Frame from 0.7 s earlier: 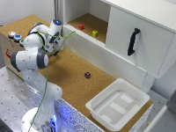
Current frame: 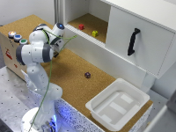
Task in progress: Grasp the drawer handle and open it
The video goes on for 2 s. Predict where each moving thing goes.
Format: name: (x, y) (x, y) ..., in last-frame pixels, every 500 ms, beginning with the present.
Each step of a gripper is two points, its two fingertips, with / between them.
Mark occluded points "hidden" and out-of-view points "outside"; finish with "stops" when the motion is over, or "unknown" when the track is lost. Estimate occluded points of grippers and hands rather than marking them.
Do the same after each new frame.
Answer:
gripper: (54, 50)/(48, 44) (54, 51)/(48, 44) (53, 51)/(49, 47) (52, 50)/(51, 48) (54, 51)/(52, 49)

